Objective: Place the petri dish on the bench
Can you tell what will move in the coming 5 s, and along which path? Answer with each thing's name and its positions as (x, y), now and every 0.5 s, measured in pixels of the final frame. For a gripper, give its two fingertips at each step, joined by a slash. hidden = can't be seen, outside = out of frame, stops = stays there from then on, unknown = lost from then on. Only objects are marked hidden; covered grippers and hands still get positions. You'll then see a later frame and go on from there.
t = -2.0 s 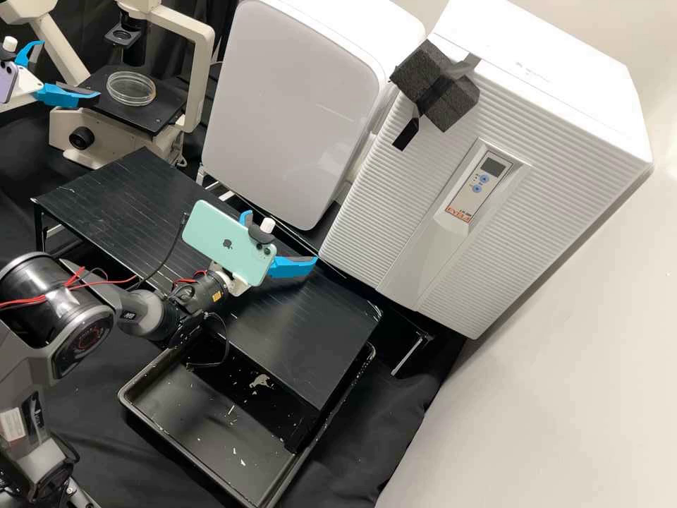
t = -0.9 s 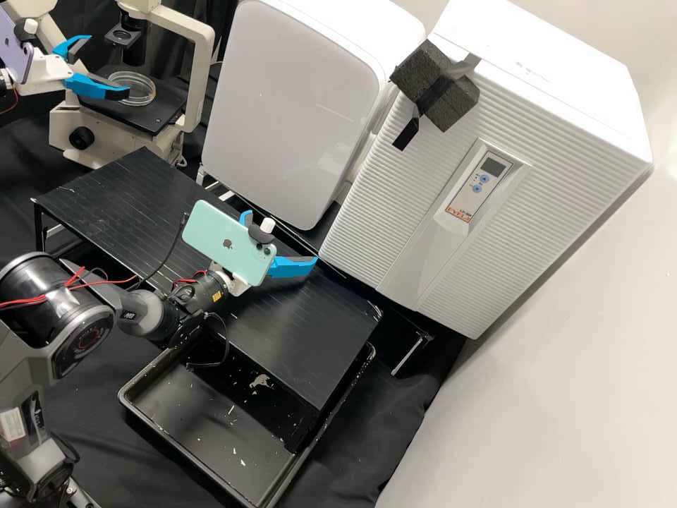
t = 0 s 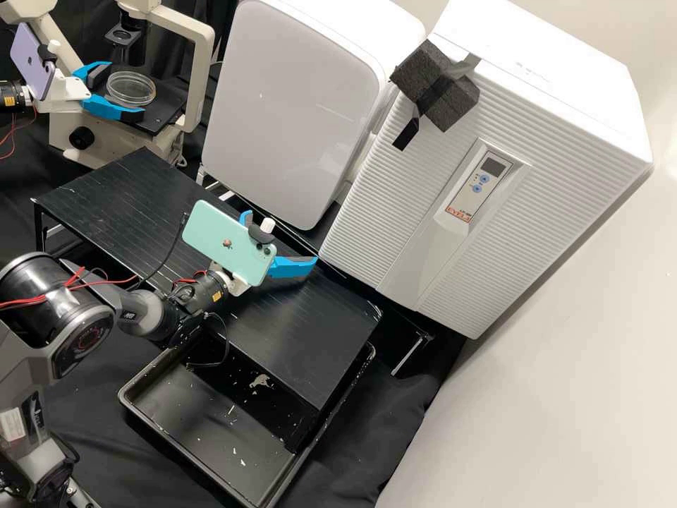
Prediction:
clear petri dish: (131, 88) (131, 88) (131, 88) (131, 88) (131, 88) (131, 87) (131, 87) (132, 86) (136, 91) (149, 119) (162, 147)
left gripper: (145, 111)/(111, 62) (150, 109)/(118, 61) (153, 107)/(122, 60) (152, 106)/(119, 60) (152, 106)/(119, 60) (152, 106)/(119, 60) (152, 105)/(120, 62) (151, 102)/(122, 63) (154, 106)/(130, 70) (163, 136)/(149, 95) (172, 167)/(168, 121)

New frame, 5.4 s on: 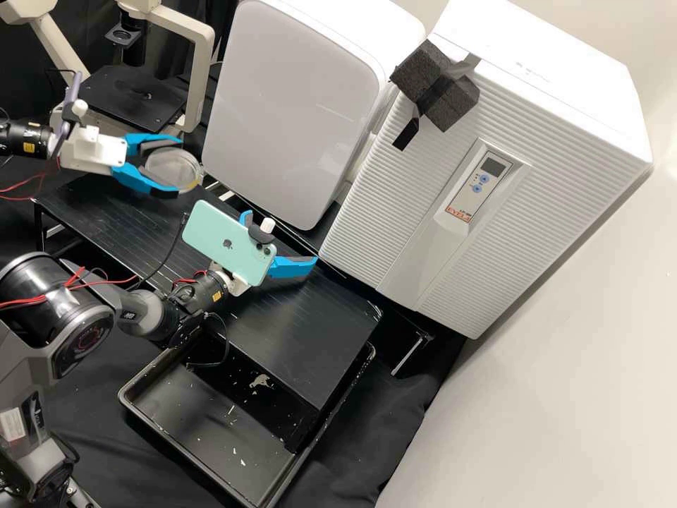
clear petri dish: (172, 169) (180, 192) (188, 214) (196, 232) (201, 234) (206, 237) (209, 237) (211, 235) stops
left gripper: (179, 192)/(183, 142) (183, 214)/(192, 165) (188, 236)/(201, 187) (192, 255)/(209, 206) (197, 257)/(215, 209) (202, 260)/(220, 212) (197, 266)/(224, 211) (192, 251)/(221, 199) (188, 231)/(217, 183) (186, 217)/(215, 173) (190, 229)/(219, 183)

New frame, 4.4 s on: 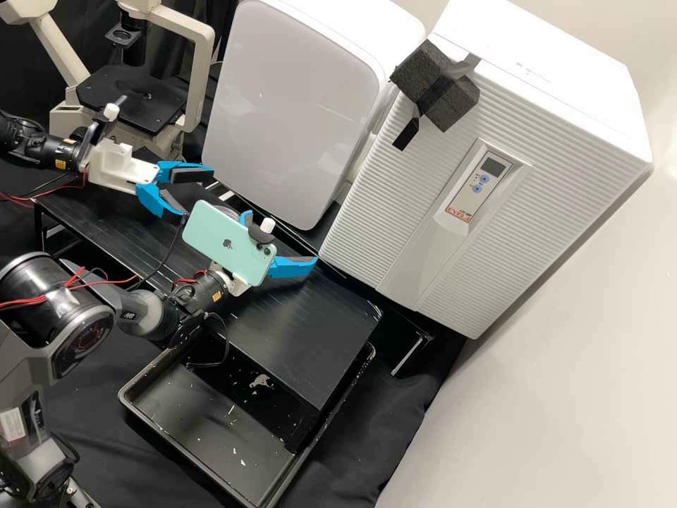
clear petri dish: (214, 231) (214, 231) (214, 231) (214, 231) (214, 231) (214, 230) (214, 230) (209, 233) (201, 240) (198, 245) (197, 246)
left gripper: (185, 215)/(214, 171) (190, 226)/(219, 181) (194, 238)/(223, 191) (196, 243)/(226, 195) (198, 244)/(226, 196) (200, 243)/(228, 198) (201, 243)/(228, 201) (200, 248)/(222, 205) (194, 256)/(211, 211) (187, 263)/(205, 215) (173, 264)/(201, 214)

